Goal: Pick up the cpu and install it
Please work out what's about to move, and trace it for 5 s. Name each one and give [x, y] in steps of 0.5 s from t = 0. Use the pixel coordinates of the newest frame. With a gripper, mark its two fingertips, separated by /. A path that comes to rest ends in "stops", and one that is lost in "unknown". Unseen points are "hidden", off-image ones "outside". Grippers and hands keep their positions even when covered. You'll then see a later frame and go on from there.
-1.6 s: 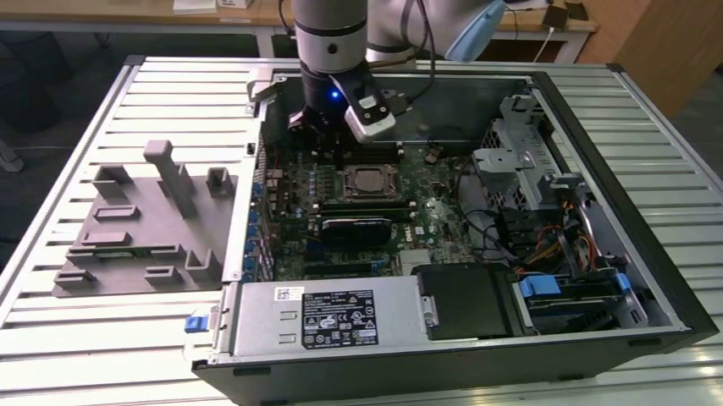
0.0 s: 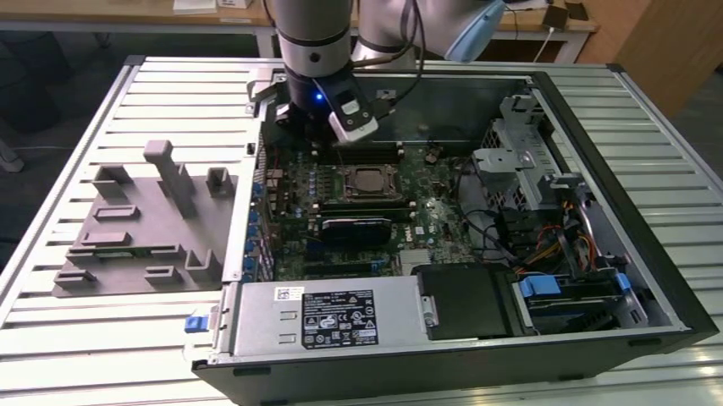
thin metal CPU socket lever: [340, 158] [340, 158] [340, 158] [340, 158] [343, 158] [353, 158] [359, 158] stops
gripper: [328, 158]/[328, 158] [327, 152]/[326, 152] [326, 147]/[326, 147] [326, 147]/[326, 147] [334, 147]/[333, 147] [345, 147]/[344, 147] [352, 146]/[351, 146] [352, 147]/[352, 147] [356, 149]/[355, 149] [359, 151]/[358, 151] [361, 154]/[361, 154]

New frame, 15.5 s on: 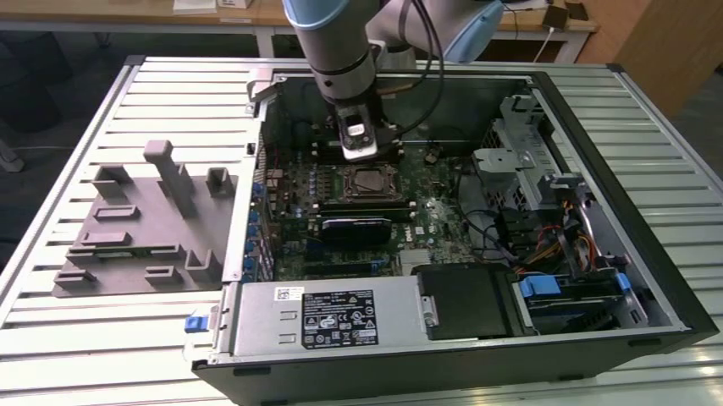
gripper: [372, 165]/[372, 165] [373, 167]/[372, 167] [373, 168]/[373, 168] [373, 168]/[373, 168] [373, 168]/[373, 168] [374, 168]/[373, 168] [374, 163]/[374, 162] [375, 157]/[375, 157] [376, 151]/[375, 151] stops

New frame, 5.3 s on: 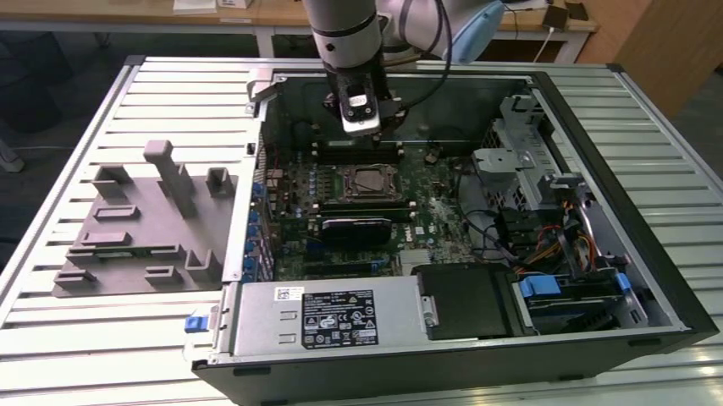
gripper: [373, 151]/[373, 151] [370, 156]/[369, 156] [367, 162]/[367, 162] [364, 166]/[364, 166] [364, 166]/[364, 166] [364, 167]/[363, 167] stops

